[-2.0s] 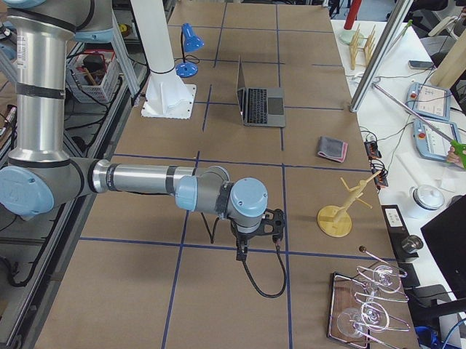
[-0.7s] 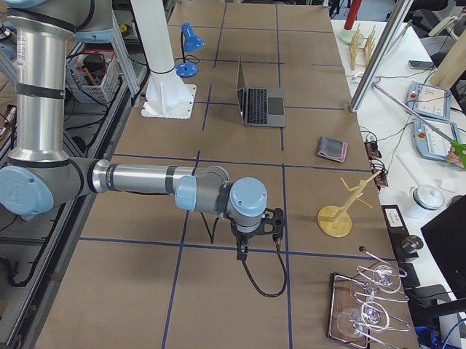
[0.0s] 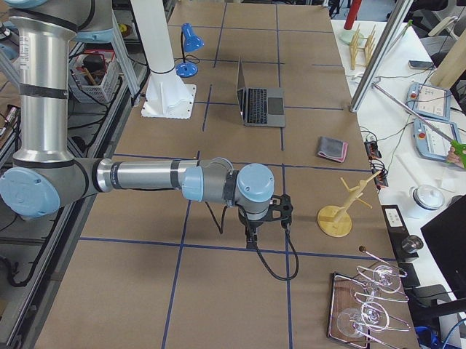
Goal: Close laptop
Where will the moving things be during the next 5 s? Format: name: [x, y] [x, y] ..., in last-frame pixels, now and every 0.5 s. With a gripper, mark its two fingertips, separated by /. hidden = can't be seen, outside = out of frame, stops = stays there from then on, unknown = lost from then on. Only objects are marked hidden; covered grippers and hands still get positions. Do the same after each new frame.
left gripper: [251, 249]/[251, 246] [255, 203]/[255, 200] [258, 157]/[258, 155] [242, 106]/[242, 104] [230, 93]/[230, 91] [223, 86]/[223, 84] [230, 87]/[230, 85] [236, 88]/[236, 86] [247, 92]/[247, 90] [259, 97]/[259, 94] [267, 100]/[267, 98]
right gripper: outside outside [256, 12]/[256, 10] [241, 26]/[241, 24] [229, 42]/[229, 40] [223, 55]/[223, 53] [229, 58]/[229, 56] [235, 61]/[235, 60] [246, 65]/[246, 64] [258, 70]/[258, 68] [266, 75]/[266, 73]

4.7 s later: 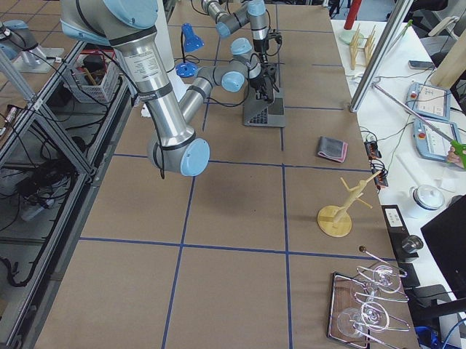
left gripper: [265, 99]/[265, 97] [270, 101]/[270, 99] [274, 103]/[274, 101] [278, 107]/[278, 105] [279, 119]/[279, 117] [279, 131]/[279, 128] [275, 156]/[274, 154] [263, 200]/[262, 197] [254, 228]/[254, 225] [250, 238]/[250, 235] [244, 252]/[244, 249]
right gripper: [264, 72]/[264, 71] [269, 77]/[269, 76] [273, 83]/[273, 81] [278, 84]/[278, 82] [281, 67]/[281, 66] [283, 51]/[283, 50] [285, 41]/[285, 40] outside outside outside outside

